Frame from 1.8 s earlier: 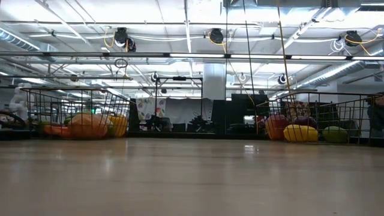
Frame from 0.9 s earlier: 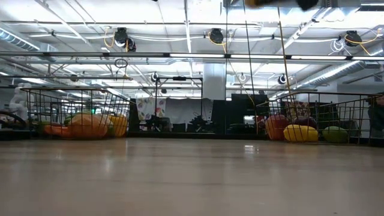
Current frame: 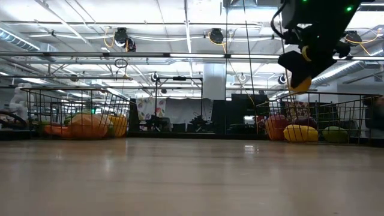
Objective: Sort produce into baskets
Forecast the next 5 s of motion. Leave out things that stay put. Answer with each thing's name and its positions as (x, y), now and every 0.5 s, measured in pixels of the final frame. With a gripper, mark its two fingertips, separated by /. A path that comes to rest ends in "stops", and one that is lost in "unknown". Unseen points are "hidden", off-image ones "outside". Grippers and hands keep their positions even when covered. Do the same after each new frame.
round yellow-orange citrus fruit: (301, 81) (348, 129) (350, 133) (348, 134) stops
robot's left gripper: outside outside outside (118, 2)/(117, 1) (103, 21)/(103, 21) (86, 19)/(85, 18) (76, 17)/(76, 16) (77, 28)/(76, 28) (71, 22)/(71, 22) (72, 29)/(72, 29) (87, 46)/(87, 46)
robot's right gripper: (293, 87)/(305, 82) (285, 85)/(303, 79) (270, 20)/(272, 25) (291, 34)/(290, 34) (289, 47)/(289, 47) (299, 63)/(299, 63) (301, 66)/(301, 66) (305, 53)/(305, 53) (308, 49)/(308, 49) (310, 45)/(310, 45) (316, 44)/(316, 44)

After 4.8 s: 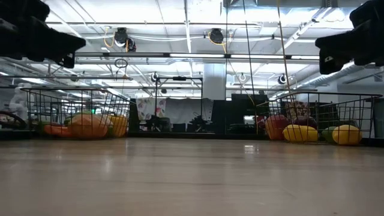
robot's left gripper: (83, 42)/(83, 42) (93, 50)/(92, 50) (94, 58)/(94, 57) (97, 59)/(97, 59) (97, 59)/(97, 59) (98, 59)/(97, 59) (99, 58)/(99, 58) (99, 55)/(98, 55) (95, 50)/(95, 50) (98, 51)/(96, 50) (98, 51)/(96, 50)
robot's right gripper: (316, 43)/(316, 43) (316, 44)/(316, 44) (316, 44)/(316, 44) (310, 48)/(310, 48) stops

